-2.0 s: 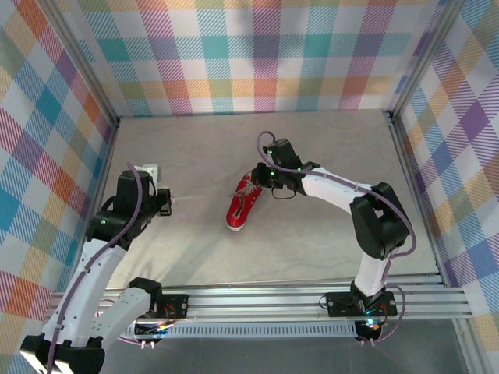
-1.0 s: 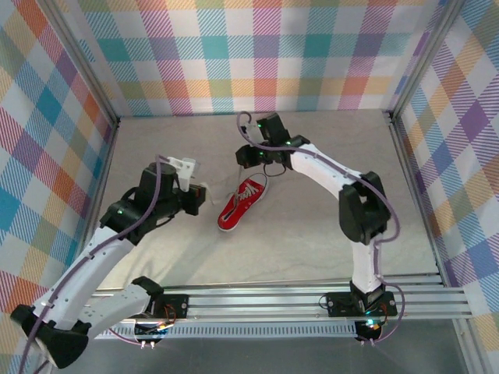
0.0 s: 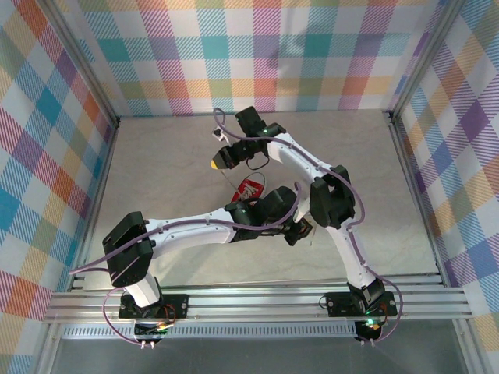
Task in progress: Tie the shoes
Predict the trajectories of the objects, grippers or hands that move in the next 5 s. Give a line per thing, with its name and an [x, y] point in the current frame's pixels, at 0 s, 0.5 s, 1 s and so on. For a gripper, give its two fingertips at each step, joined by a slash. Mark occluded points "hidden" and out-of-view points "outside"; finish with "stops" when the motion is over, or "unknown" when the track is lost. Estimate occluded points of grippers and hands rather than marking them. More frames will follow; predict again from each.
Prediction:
robot's left gripper: [311, 228]/[312, 228] [300, 221]/[307, 231] [276, 203]/[287, 215] [215, 183]/[228, 182] [226, 197]/[237, 192] [235, 192]/[238, 190] [226, 179]/[226, 179] [210, 184]/[210, 184] [207, 186]/[207, 186] [210, 204]/[210, 204] [229, 217]/[229, 217]
robot's right gripper: [212, 167]/[212, 167] [212, 170]/[217, 167] [235, 173]/[245, 168] [252, 211]/[263, 206] [242, 229]/[253, 219] [249, 223]/[249, 223] [264, 218]/[264, 218] [273, 203]/[273, 203] [274, 193]/[274, 193] [271, 196]/[271, 196] [261, 199]/[261, 199]

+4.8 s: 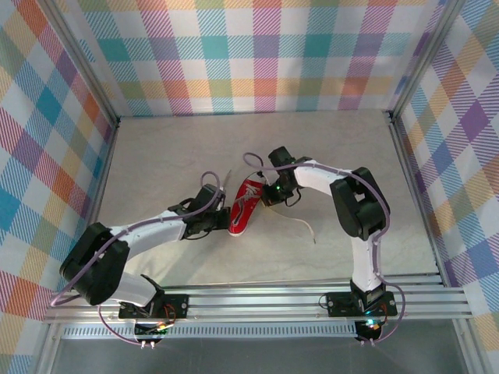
robot's left gripper: [226, 218]/[227, 218] [219, 206]/[219, 206] [206, 203]/[206, 203] [208, 208]/[208, 208] [194, 175]/[205, 184] [203, 198]/[208, 214] [213, 207]/[214, 217] [210, 211]/[210, 211] [211, 206]/[211, 206] [214, 202]/[214, 202] [214, 202]/[215, 202]
robot's right gripper: [264, 204]/[264, 204] [261, 194]/[261, 194] [274, 195]/[274, 195] [278, 210]/[278, 210] [272, 203]/[283, 196] [276, 211]/[287, 205] [277, 211]/[288, 204] [274, 210]/[284, 204] [248, 212]/[255, 200] [227, 208]/[231, 196] [225, 195]/[225, 195]

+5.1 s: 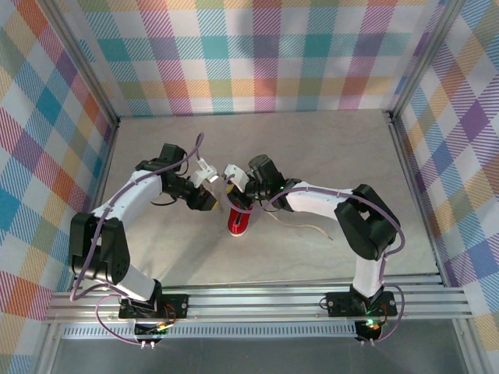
beige shoelace: [253, 205] [256, 205] [257, 205] [257, 205] [257, 205] [257, 205] [257, 205] [255, 203] [246, 196] [236, 195] [236, 196]
robot's left gripper: [212, 199]/[216, 204] [212, 187]/[217, 193] [229, 189]/[232, 193] [233, 188]/[233, 188] [237, 189]/[237, 189] [238, 189]/[238, 189] [237, 189]/[237, 189] [236, 188]/[236, 188] [235, 199]/[235, 199] [237, 203]/[237, 203] [238, 195]/[238, 195]
robot's right gripper: [225, 194]/[225, 194] [230, 186]/[230, 186] [233, 186]/[233, 186] [236, 190]/[242, 183] [278, 219]/[291, 212] [277, 228]/[291, 220] [270, 229]/[284, 222] [280, 225]/[280, 225] [241, 159]/[241, 159] [205, 184]/[214, 178] [248, 185]/[259, 181]

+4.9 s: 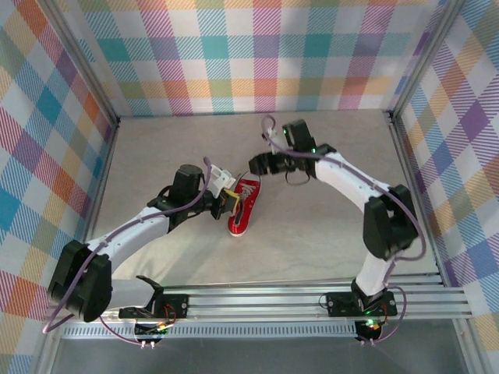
beige shoelace: [236, 196] [236, 197] [235, 197] [235, 197] [235, 197] [235, 197] [237, 198] [239, 199] [241, 201] [248, 204] [250, 205]
robot's left gripper: [238, 198]/[238, 198] [236, 188]/[236, 188] [237, 189]/[237, 189] [227, 184]/[234, 188] [206, 180]/[214, 181] [221, 192]/[229, 194] [221, 190]/[221, 190] [211, 168]/[211, 168] [246, 202]/[246, 202] [273, 212]/[277, 219] [247, 190]/[257, 201]
robot's right gripper: [249, 169]/[260, 166] [243, 205]/[250, 191] [229, 201]/[234, 189] [232, 195]/[232, 195] [233, 196]/[233, 196] [234, 198]/[234, 198] [235, 198]/[235, 198] [238, 196]/[238, 196] [238, 186]/[238, 186] [237, 189]/[237, 189] [237, 190]/[237, 190]

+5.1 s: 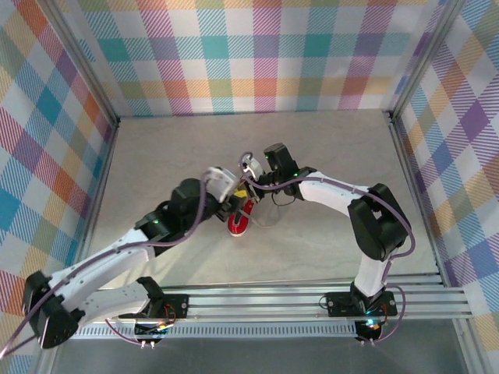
robot's left gripper: [232, 182]/[244, 192] [222, 185]/[230, 185] [234, 185]/[236, 185] [234, 185]/[234, 185] [234, 185]/[234, 185] [233, 184]/[233, 184] [232, 186]/[233, 186] [230, 196]/[230, 196] [222, 201]/[222, 201] stops
robot's right gripper: [236, 192]/[236, 192] [233, 197]/[233, 197] [233, 197]/[233, 197] [242, 205]/[248, 197] [254, 228]/[261, 222] [262, 221]/[262, 221] [269, 217]/[269, 217] [264, 219]/[272, 215] [244, 196]/[254, 193] [240, 200]/[249, 198] [242, 201]/[246, 199]

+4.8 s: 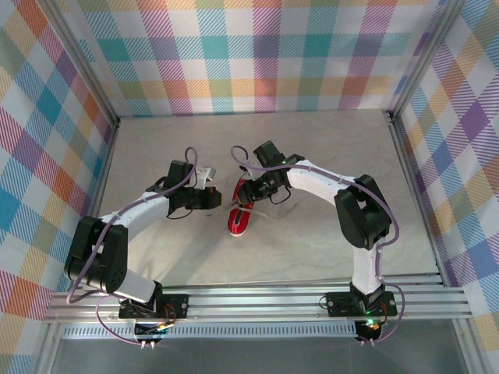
robot's left gripper: [222, 200]/[222, 200] [220, 192]/[220, 192] [218, 192]/[223, 192] [218, 175]/[224, 179] [242, 199]/[244, 206] [247, 207]/[247, 214] [246, 205]/[245, 212] [245, 203]/[245, 203] [240, 199]/[240, 199] stops

